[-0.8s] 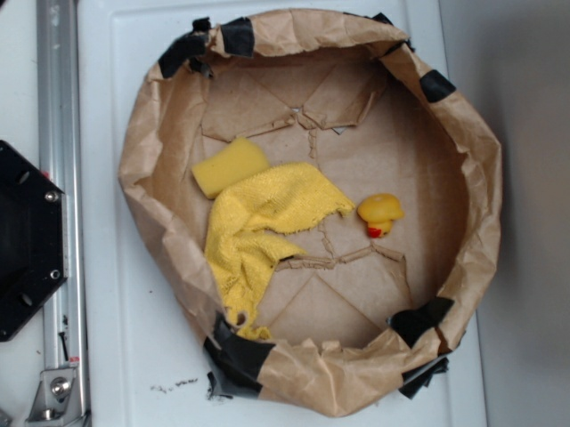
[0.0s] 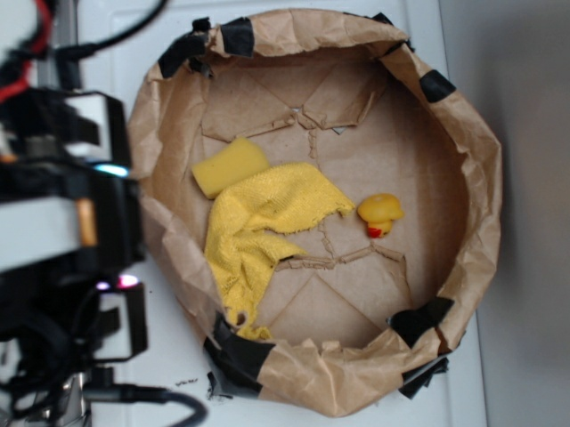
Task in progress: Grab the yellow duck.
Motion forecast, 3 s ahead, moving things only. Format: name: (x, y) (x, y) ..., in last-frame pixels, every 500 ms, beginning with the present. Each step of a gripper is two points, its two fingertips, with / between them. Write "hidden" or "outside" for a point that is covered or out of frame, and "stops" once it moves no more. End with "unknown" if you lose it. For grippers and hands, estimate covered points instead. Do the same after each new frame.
yellow rubber duck: (380, 214) (380, 214) hidden hidden (361, 211) hidden hidden
robot's right gripper: (114, 138)/(128, 271) (270, 124)/(273, 224) (354, 134)/(354, 220) (410, 190)/(400, 267) (377, 205)/(370, 250) (364, 171)/(352, 220) (307, 210)/(313, 266)

